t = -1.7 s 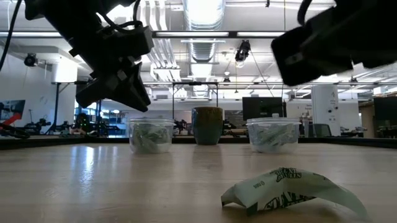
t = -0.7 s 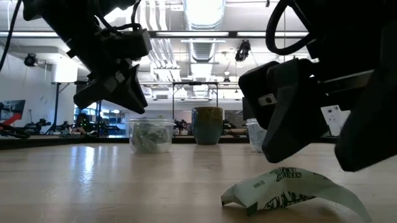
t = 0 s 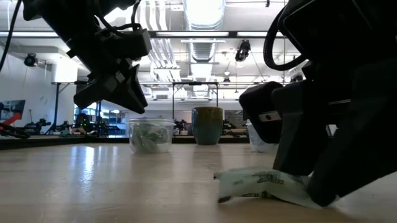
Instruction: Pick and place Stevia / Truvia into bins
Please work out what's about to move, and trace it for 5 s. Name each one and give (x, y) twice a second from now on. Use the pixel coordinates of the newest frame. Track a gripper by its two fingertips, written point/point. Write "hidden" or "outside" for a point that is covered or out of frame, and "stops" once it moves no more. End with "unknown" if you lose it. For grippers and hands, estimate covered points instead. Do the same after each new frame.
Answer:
light green Stevia packet: (275, 186) (276, 150) (276, 113) (275, 98) (273, 115) stops
robot's left gripper: (143, 105)/(141, 110) (143, 105)/(141, 110) (143, 105)/(141, 110) (144, 105)/(142, 110) (144, 105)/(142, 110) (156, 81)/(155, 85) (145, 14)/(144, 14) (113, 5)/(111, 3) outside outside (100, 17)/(95, 16)
robot's right gripper: (315, 200)/(285, 192) (291, 135)/(291, 135) (284, 82)/(284, 82) (277, 100)/(277, 100) (276, 106)/(274, 103) (268, 67)/(266, 65) (287, 26)/(284, 28) (323, 7)/(314, 12) (311, 22)/(305, 26) (313, 16)/(308, 19) (310, 14)/(306, 17)

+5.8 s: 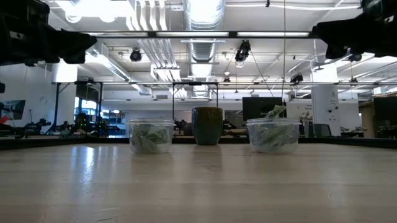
robot's left gripper: (96, 47)/(92, 46) (97, 62)/(92, 61) (97, 68)/(93, 68) (98, 76)/(93, 76) (98, 80)/(93, 80) stops
robot's right gripper: (315, 28)/(312, 30) (310, 62)/(308, 64) stops

